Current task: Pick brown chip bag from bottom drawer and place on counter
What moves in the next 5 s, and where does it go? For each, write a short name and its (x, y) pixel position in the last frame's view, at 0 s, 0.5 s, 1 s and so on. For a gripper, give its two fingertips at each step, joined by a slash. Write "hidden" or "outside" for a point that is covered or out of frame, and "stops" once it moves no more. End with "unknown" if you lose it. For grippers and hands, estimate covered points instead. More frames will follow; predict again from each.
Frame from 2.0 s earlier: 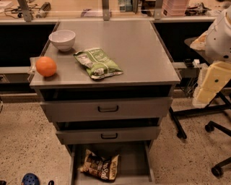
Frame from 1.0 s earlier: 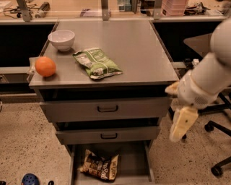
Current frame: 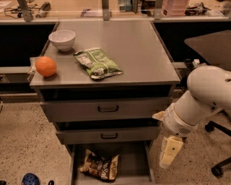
white robot gripper with yellow fingers: (152, 117)/(163, 167) (141, 127)/(148, 176) (131, 133)/(132, 178) (127, 134)/(129, 178) (116, 141)/(119, 181) (112, 147)/(115, 184) (110, 148)/(113, 184) (104, 151)/(108, 183) (99, 154)/(103, 182) (98, 159)/(100, 178) (96, 165)/(97, 169)

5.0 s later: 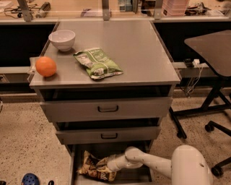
brown chip bag: (98, 168) (98, 167) (101, 167) (105, 173) (103, 170) (100, 163) (100, 148) (102, 142) (108, 122) (109, 100) (98, 98)
white robot gripper with yellow fingers: (96, 165)/(97, 169) (99, 167)/(100, 169) (104, 167)/(105, 169) (111, 172)/(112, 175) (108, 170)/(110, 173) (104, 162)/(106, 166) (104, 147)/(107, 151) (107, 140)/(110, 144) (115, 120)/(117, 124) (114, 92)/(116, 97) (103, 88)/(106, 92)

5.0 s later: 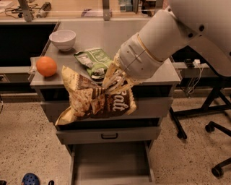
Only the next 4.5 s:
brown chip bag: (98, 98) (98, 94) (107, 81) (120, 64) (129, 56) (136, 53) (143, 50) (146, 54) (144, 57) (144, 59)
white robot gripper with yellow fingers: (103, 88)/(106, 92) (103, 82)/(107, 87) (113, 69)/(116, 74) (128, 51)/(131, 57) (135, 44)/(139, 49) (140, 41)/(143, 46) (144, 39)/(147, 43) (145, 42)/(147, 49) (145, 40)/(144, 54) (145, 38)/(141, 57)

